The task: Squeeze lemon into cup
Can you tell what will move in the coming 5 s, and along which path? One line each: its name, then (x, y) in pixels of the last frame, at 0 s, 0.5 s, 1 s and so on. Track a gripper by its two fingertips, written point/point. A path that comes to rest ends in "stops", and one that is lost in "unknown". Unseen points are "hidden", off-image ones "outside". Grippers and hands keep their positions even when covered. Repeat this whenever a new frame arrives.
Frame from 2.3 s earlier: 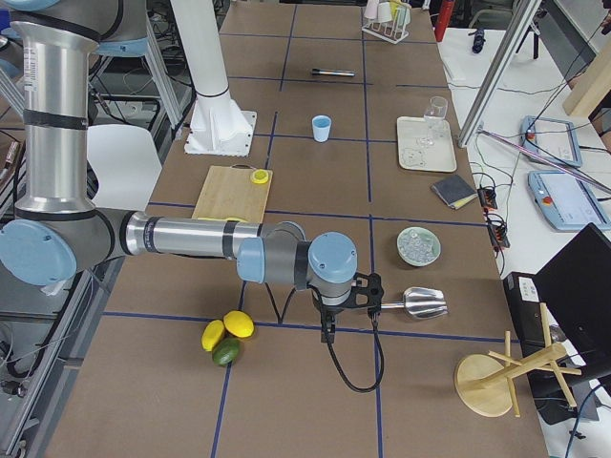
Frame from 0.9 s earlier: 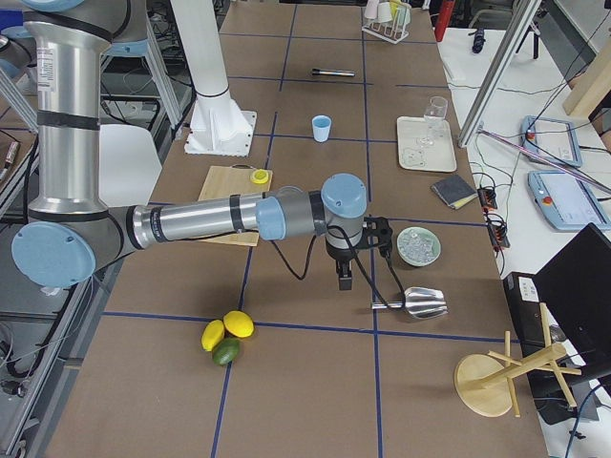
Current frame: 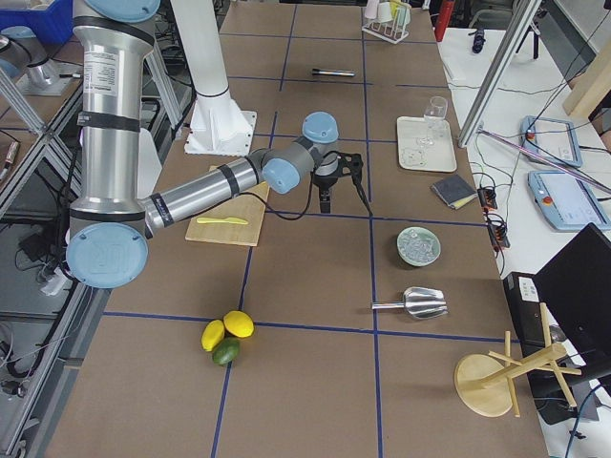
robot's left gripper: outside outside/(357, 3) (361, 4)/(356, 12) (358, 17)/(353, 24) (356, 22)/(351, 29) stops
robot's right gripper: (327, 188)/(327, 213) (309, 167)/(306, 189) (288, 164)/(285, 184) (276, 163)/(272, 182) (265, 164)/(262, 182) (263, 167)/(259, 184) (263, 170)/(259, 186) (262, 170)/(259, 185) (262, 173)/(259, 184) (261, 170)/(259, 179) (261, 171)/(260, 176)

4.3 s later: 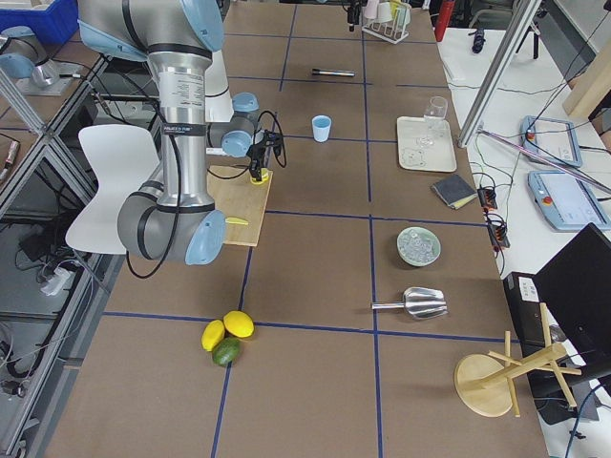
yellow lemon slice: (261, 174) (261, 171) (263, 166) (269, 158) (277, 147) (293, 130) (305, 120) (314, 117) (323, 114) hidden hidden
yellow lemon slice: (260, 177) (260, 176) (261, 174) (266, 168) (270, 163) (270, 163) hidden hidden hidden hidden hidden
robot's right gripper: (261, 170)/(259, 181) (261, 171)/(260, 177) (261, 168)/(260, 174) (266, 160)/(265, 166) (274, 149)/(273, 156) (291, 127)/(289, 133) (312, 116)/(310, 121) (325, 109)/(324, 115) (326, 112)/(325, 118) stops

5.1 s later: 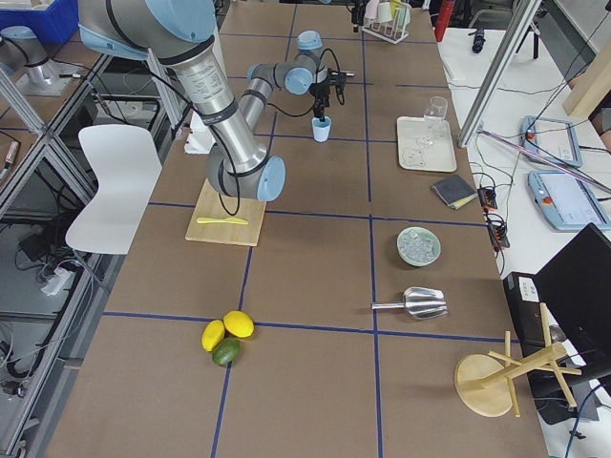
steel muddler with black tip: (333, 73) (333, 73) (333, 73) (333, 73) (333, 73) (333, 73) (333, 73) (340, 66) (348, 57) (357, 49) (362, 51)
robot's left gripper: (361, 25)/(356, 31) (363, 28)/(359, 35) (359, 40)/(356, 48) (349, 52)/(348, 62) (343, 62)/(341, 72) (342, 66)/(340, 76) (341, 67)/(340, 77) (340, 72)/(340, 76) (347, 64)/(347, 67) (368, 43)/(368, 46) (376, 41)/(375, 45)
robot's right gripper: (326, 108)/(322, 121) (329, 107)/(324, 123) (348, 128)/(349, 145) (368, 166)/(375, 185) (373, 190)/(381, 214) (367, 206)/(373, 229) (366, 211)/(371, 235) (366, 211)/(371, 236) (366, 215)/(371, 240) (358, 226)/(361, 252) (352, 229)/(354, 256)

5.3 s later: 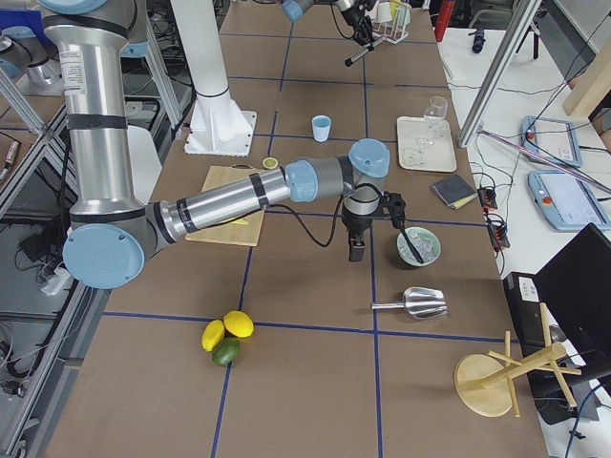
steel muddler with black tip: (365, 52) (361, 56) (357, 60) (352, 64) (347, 73) (342, 80) (338, 86) (333, 92) (329, 98) stops
robot's left gripper: (374, 45)/(372, 49) (370, 47)/(368, 50) (364, 49)/(363, 51) (360, 54)/(359, 57) (355, 65)/(353, 67) (348, 72)/(346, 74) (346, 77)/(343, 80) (339, 84)/(336, 87) (336, 88)/(333, 91) (335, 94)/(333, 97) (334, 99)/(331, 102)
robot's right gripper: (350, 232)/(352, 260) (345, 245)/(348, 274) (332, 262)/(335, 293) (326, 276)/(326, 310) (327, 278)/(327, 313) (328, 281)/(329, 315) stops

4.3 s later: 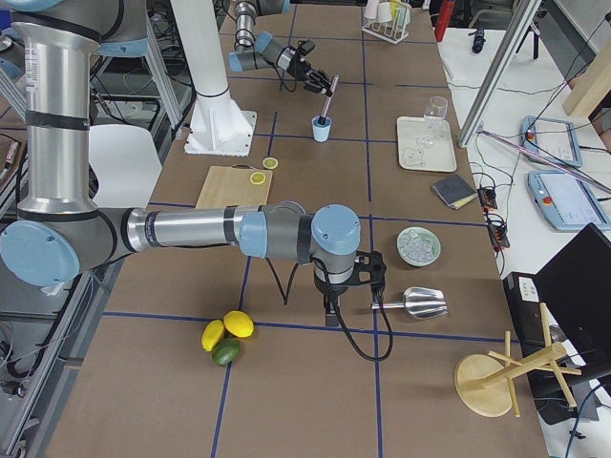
steel muddler with black tip: (328, 101) (328, 101) (327, 101) (328, 99) (335, 82) (340, 69) (341, 61) (337, 55) stops
robot's left gripper: (335, 91)/(333, 94) (335, 97)/(332, 101) (333, 99)/(331, 102) (333, 89)/(330, 92) (338, 68)/(335, 71) (351, 60)/(347, 62) (350, 53)/(346, 56) (343, 52)/(340, 55) (340, 46)/(337, 48) (341, 49)/(339, 52) (340, 55)/(339, 58)

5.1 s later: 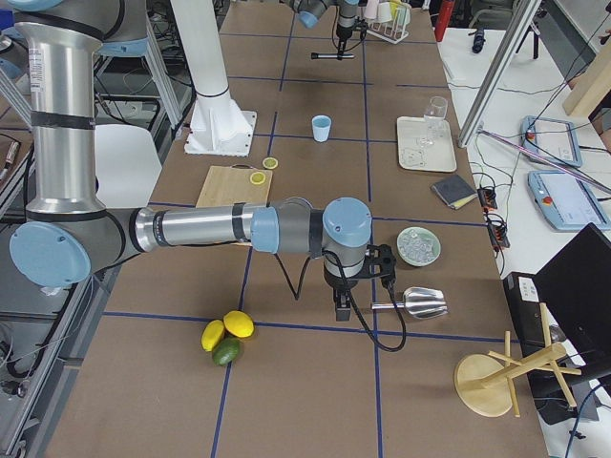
robot's left gripper: (340, 55)/(339, 58) (339, 54)/(339, 58) (340, 54)/(339, 58) (338, 53)/(337, 56) (338, 50)/(337, 54) (338, 48)/(337, 54) (344, 39)/(342, 51) (363, 18)/(363, 30) outside/(368, 4) outside outside
robot's right gripper: (338, 279)/(341, 313) (339, 276)/(342, 310) (339, 276)/(342, 310) (340, 276)/(342, 310) (341, 274)/(344, 309) (344, 273)/(347, 307) (346, 272)/(350, 306) (347, 272)/(351, 306) (346, 278)/(348, 312) stops

